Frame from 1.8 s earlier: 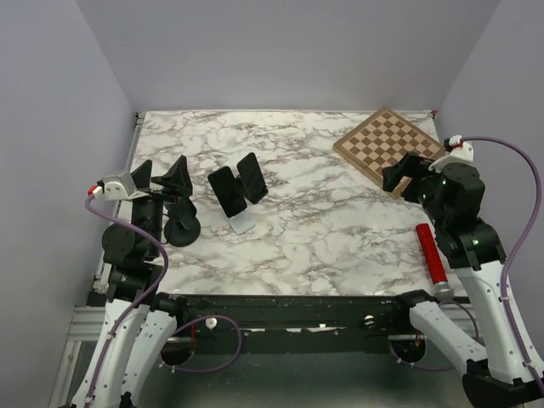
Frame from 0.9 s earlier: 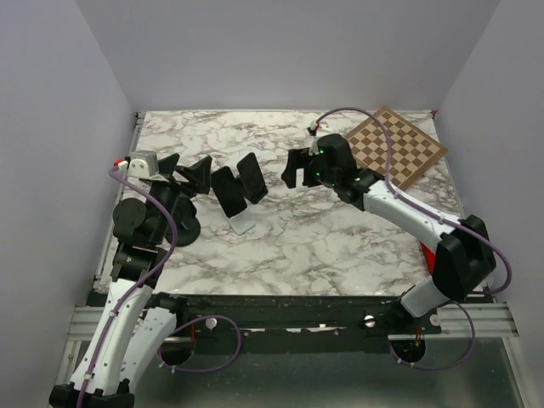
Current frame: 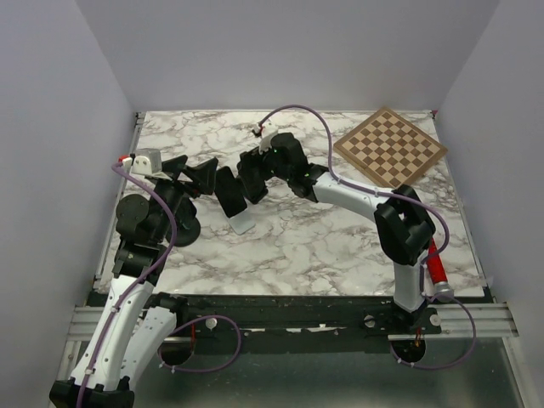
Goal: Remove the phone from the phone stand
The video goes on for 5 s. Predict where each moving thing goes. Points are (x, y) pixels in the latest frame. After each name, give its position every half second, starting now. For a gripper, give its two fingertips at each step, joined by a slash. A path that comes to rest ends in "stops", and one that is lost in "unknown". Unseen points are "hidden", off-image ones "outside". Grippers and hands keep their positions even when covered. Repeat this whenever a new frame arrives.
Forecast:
black phone: (252, 176) (252, 176) (252, 176) (251, 172) (292, 187) (328, 235) (335, 256) stops
robot's right gripper: (238, 174)/(260, 160) (236, 180)/(255, 166) (235, 178)/(253, 166) (237, 171)/(256, 158) (275, 171)/(299, 166) (319, 230)/(344, 232) (322, 248)/(346, 250) (317, 246)/(339, 248) (319, 249)/(344, 252) (315, 241)/(343, 243) (276, 211)/(303, 208)

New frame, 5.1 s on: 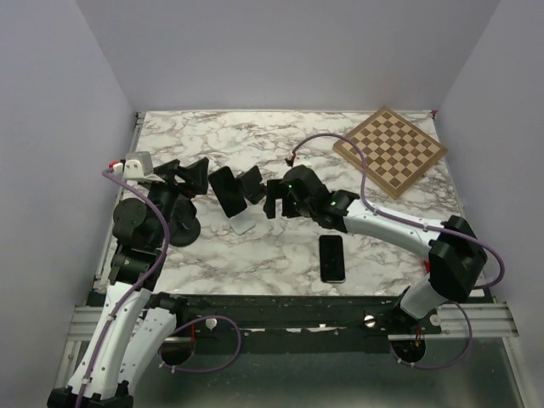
black phone: (227, 191) (227, 191) (227, 191) (227, 191) (232, 190) (243, 187) (291, 204) (355, 226) (359, 240) (358, 248) (359, 254)
robot's right gripper: (265, 208)/(291, 204) (219, 201)/(244, 190) (213, 198)/(238, 187) (215, 197)/(237, 187) (216, 196)/(237, 186) (219, 186)/(242, 177) (280, 202)/(305, 198) (346, 221)/(372, 224) (345, 237)/(371, 239) (347, 246)/(371, 246) (350, 253)/(374, 253)

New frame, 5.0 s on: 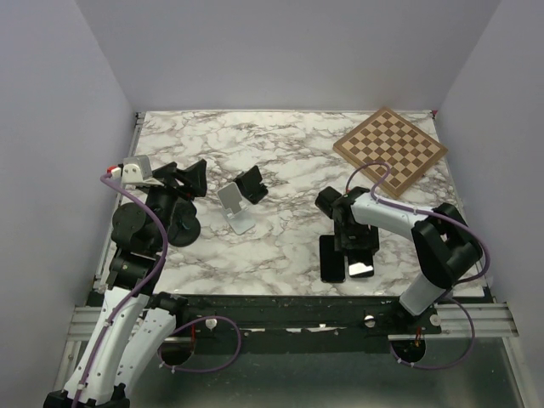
black round-base phone stand: (182, 219) (182, 219) (182, 219) (182, 219) (182, 219) (182, 219) (182, 219) (182, 219) (182, 219) (181, 222) (195, 229)
black phone: (179, 198) (179, 198) (179, 198) (179, 198) (179, 198) (179, 198) (179, 198) (179, 198) (179, 198) (177, 204) (193, 212)
robot's left gripper: (175, 161)/(203, 159) (176, 161)/(203, 159) (176, 162)/(204, 159) (177, 161)/(205, 159) (176, 164)/(207, 162) (147, 196)/(180, 189) (149, 199)/(173, 188) (158, 192)/(172, 186) (162, 191)/(170, 187) (167, 197)/(168, 197) (186, 206)/(187, 205)
robot's right gripper: (350, 254)/(374, 253) (349, 254)/(374, 253) (349, 253)/(377, 252) (345, 233)/(374, 234) (314, 221)/(340, 223) (291, 227)/(313, 226) (293, 227)/(314, 226) (292, 230)/(313, 229) (290, 234)/(311, 232) (289, 237)/(311, 235) (288, 239)/(310, 237)

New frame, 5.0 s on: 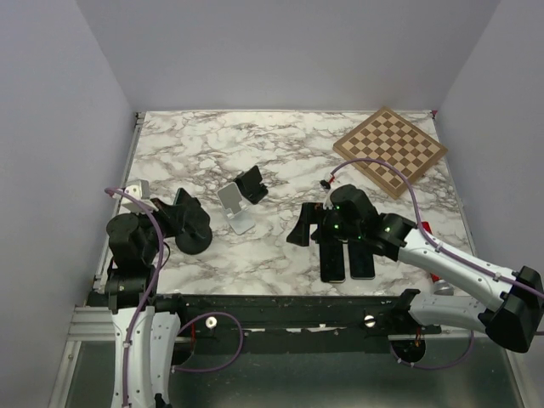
black round-base phone stand: (193, 229) (224, 242) (250, 249) stops
black phone: (191, 211) (225, 227) (252, 235) (253, 237) (249, 236) (249, 234) (249, 234) (250, 234) (257, 235) stops
robot's left gripper: (183, 205)/(184, 204) (218, 219)/(219, 219) (247, 225)/(248, 225) (232, 219)/(247, 231) (190, 221)/(212, 224) (191, 224)/(212, 224) (191, 234)/(212, 231) (205, 238)/(223, 237) (227, 242)/(238, 245) (238, 236)/(248, 242) (247, 238)/(255, 243)
robot's right gripper: (288, 239)/(310, 237) (282, 245)/(304, 242) (267, 249)/(291, 242) (245, 248)/(271, 237) (229, 231)/(259, 222) (235, 228)/(267, 221) (232, 231)/(262, 224) (235, 231)/(263, 225) (242, 221)/(269, 215) stops

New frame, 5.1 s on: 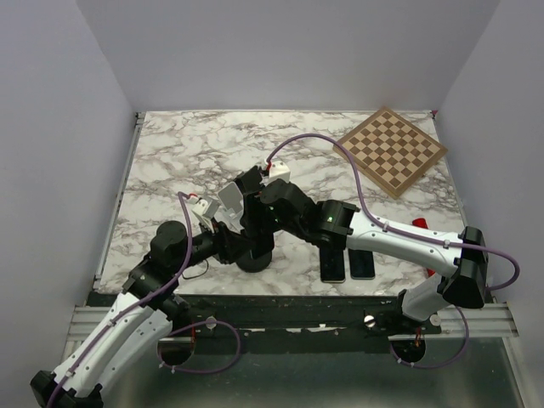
black round-base phone stand: (254, 248) (254, 248) (256, 248) (256, 248) (252, 249) (249, 247) (247, 247) (252, 248) (257, 249) (265, 252) (272, 256)
robot's right gripper: (242, 220)/(266, 212) (243, 219)/(267, 210) (245, 221)/(266, 209) (244, 224)/(262, 208) (248, 225)/(264, 210) (237, 219)/(259, 210) (236, 220)/(259, 211) (244, 220)/(267, 209) (246, 223)/(262, 206) (240, 226)/(250, 208) (249, 227)/(251, 224)

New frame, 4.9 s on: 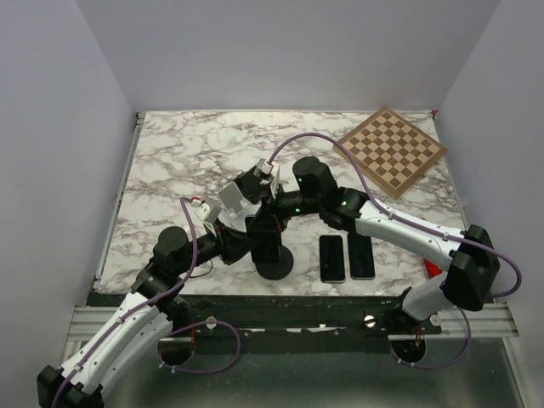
black round-base phone stand: (272, 255) (273, 261) (268, 253) (274, 236) (275, 232) (275, 232) hidden hidden hidden hidden (268, 241)
black phone: (264, 239) (264, 244) (260, 237) (272, 220) (275, 216) hidden hidden hidden hidden hidden (270, 224)
robot's left gripper: (254, 237)/(258, 240) (254, 241)/(258, 244) (241, 231)/(253, 240) (224, 232)/(238, 241) (232, 228)/(246, 235) (233, 230)/(247, 237) (231, 232)/(245, 238) (230, 234)/(244, 240) (230, 234)/(244, 239) (238, 236)/(251, 241) (256, 236)/(265, 242)
robot's right gripper: (249, 224)/(249, 223) (248, 230)/(251, 226) (238, 229)/(239, 228) (251, 219)/(257, 204) (259, 215)/(286, 208) (264, 218)/(298, 220) (259, 212)/(292, 216) (262, 214)/(291, 216) (263, 211)/(290, 212) (265, 220)/(290, 209) (259, 219)/(280, 205)

